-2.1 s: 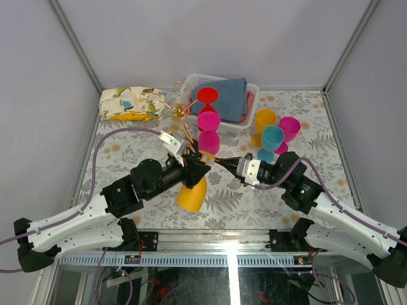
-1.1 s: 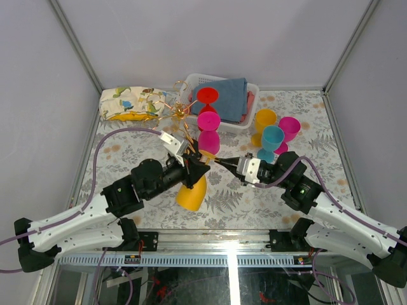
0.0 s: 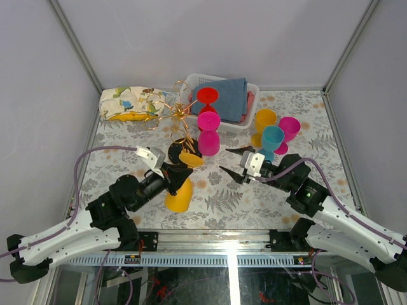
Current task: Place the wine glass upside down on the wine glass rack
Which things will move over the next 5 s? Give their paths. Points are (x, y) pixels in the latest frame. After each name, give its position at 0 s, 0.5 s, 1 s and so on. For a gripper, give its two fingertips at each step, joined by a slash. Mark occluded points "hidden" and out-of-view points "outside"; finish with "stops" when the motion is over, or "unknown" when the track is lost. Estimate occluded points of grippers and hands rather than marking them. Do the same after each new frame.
yellow wine glass: (182, 186) (179, 181) (164, 166) (165, 159) (167, 153) (168, 149) (171, 149) (175, 148) (179, 148) (182, 150) (183, 151)
robot's left gripper: (192, 168)/(193, 169) (186, 162)/(187, 162) (165, 147)/(166, 148) (165, 140)/(166, 140) (166, 136)/(167, 136) (167, 132)/(168, 133) (171, 132)/(172, 133) (175, 132)/(176, 133) (180, 131)/(181, 131) (185, 135)/(185, 136) (184, 139)/(185, 140)
robot's right gripper: (219, 165)/(226, 149) (225, 162)/(233, 147) (226, 163)/(235, 147) (231, 170)/(240, 155) (232, 173)/(240, 157) (231, 175)/(240, 159) (231, 176)/(241, 158) stops

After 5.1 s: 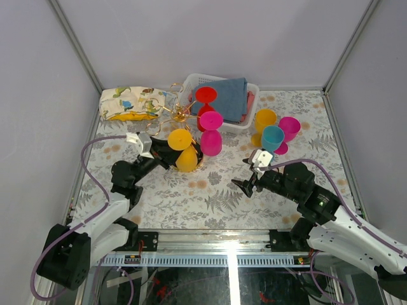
yellow wine glass: (184, 152) (184, 152) (184, 153) (184, 153) (184, 153) (184, 153) (184, 153) (184, 153) (184, 152) (186, 152) (195, 148)
red wine glass: (206, 109) (206, 109) (206, 109) (206, 109) (206, 109) (206, 109) (206, 109) (206, 109) (206, 109) (203, 107) (196, 103)
pink wine glass: (211, 134) (211, 134) (211, 134) (211, 134) (211, 134) (211, 134) (211, 134) (211, 134) (211, 133) (211, 131) (212, 124)
robot's left gripper: (184, 139)/(185, 141) (178, 139)/(183, 145) (163, 144)/(172, 151) (153, 146)/(164, 150) (139, 153)/(154, 155) (134, 158)/(151, 159) stops
robot's right gripper: (232, 179)/(242, 160) (234, 172)/(252, 155) (233, 171)/(253, 159) (227, 166)/(247, 154) (216, 132)/(240, 125) (186, 103)/(211, 98) (167, 110)/(187, 105) (172, 109)/(183, 106) (175, 108)/(182, 106) (172, 109)/(178, 106) (174, 108)/(179, 104)

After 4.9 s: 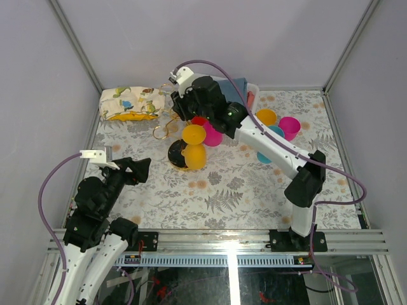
yellow wine glass: (195, 148) (200, 144) (204, 138) (205, 137) (205, 137) (205, 137) (205, 137) (205, 137) (205, 137) (208, 132) (213, 123)
red wine glass: (196, 104) (192, 100) (189, 98) (188, 97) (188, 97) (188, 97) (188, 97) hidden (188, 97) (185, 97) (178, 96)
pink wine glass: (212, 125) (211, 119) (210, 112) (210, 111) (210, 111) (210, 111) (210, 111) (210, 111) (210, 111) (208, 107) (205, 101)
robot's right gripper: (174, 108)/(179, 104) (173, 109)/(176, 104) (173, 107)/(175, 101) (173, 111)/(178, 99) (175, 99)/(190, 83) (168, 96)/(190, 88) (168, 98)/(185, 94) (170, 99)/(184, 96) (173, 100)/(180, 98) (173, 99)/(179, 97) (177, 99)/(181, 95)

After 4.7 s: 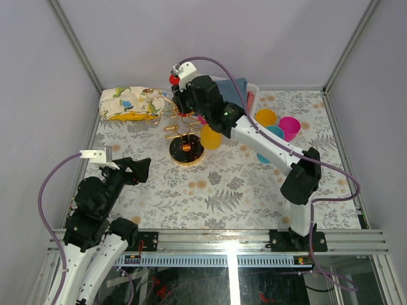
yellow wine glass: (211, 127) (215, 119) stops
red wine glass: (182, 96) (175, 96) (172, 97) stops
pink wine glass: (207, 104) (203, 98) stops
robot's right gripper: (174, 99)/(180, 96) (178, 101)/(181, 96) (176, 105)/(181, 96) (193, 90)/(209, 76) (242, 119)/(267, 113) (260, 153)/(286, 151) (257, 155)/(281, 155) (261, 148)/(284, 151) (261, 140)/(283, 145) (261, 136)/(283, 140) (265, 136)/(284, 139)

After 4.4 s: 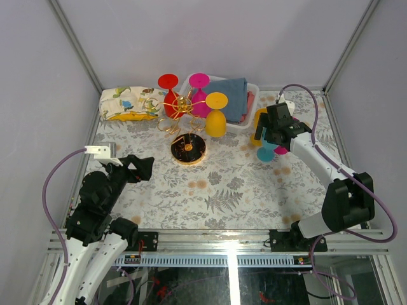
blue wine glass: (270, 140) (266, 145) (261, 150) (255, 155) (247, 157) (235, 159) (224, 160) (218, 159) (216, 158) (216, 164) (212, 169)
robot's left gripper: (133, 157)/(153, 157) (133, 157)/(153, 157) (133, 157)/(153, 157) (129, 157)/(150, 156) (133, 158)/(154, 155) (152, 164)/(169, 160) (173, 172)/(190, 170) (185, 169)/(197, 168) (193, 167)/(195, 167) (192, 166)/(192, 166) (186, 169)/(186, 169)
robot's right gripper: (261, 136)/(282, 141) (264, 136)/(283, 139) (264, 141)/(283, 144) (247, 154)/(266, 153) (242, 156)/(260, 153) (236, 153)/(251, 152) (225, 158)/(239, 158) (220, 157)/(233, 158) (219, 156)/(231, 157) (219, 160)/(234, 161) (235, 161)/(253, 159)

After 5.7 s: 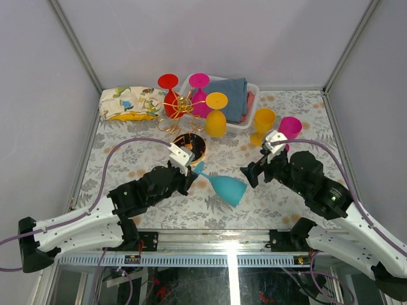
blue wine glass: (224, 186) (219, 194) (218, 201) (222, 210) (219, 214) (209, 209) (209, 192) (209, 180) (207, 181) (205, 186) (203, 191)
robot's left gripper: (196, 174)/(197, 174) (195, 173)/(195, 173) (198, 177)/(198, 178) (206, 183)/(207, 183) (206, 186)/(207, 186) (202, 175)/(207, 188) (187, 165)/(202, 180) (189, 167)/(205, 179) (203, 170)/(218, 180) (208, 172)/(219, 180) (209, 172)/(222, 180)
robot's right gripper: (240, 168)/(259, 151) (220, 181)/(227, 157) (214, 183)/(216, 161) (212, 182)/(212, 165) (212, 182)/(212, 179) (214, 176)/(214, 176) (223, 163)/(223, 163) (227, 156)/(227, 156) (224, 159)/(224, 159) (222, 159)/(222, 159) (220, 164)/(220, 164)

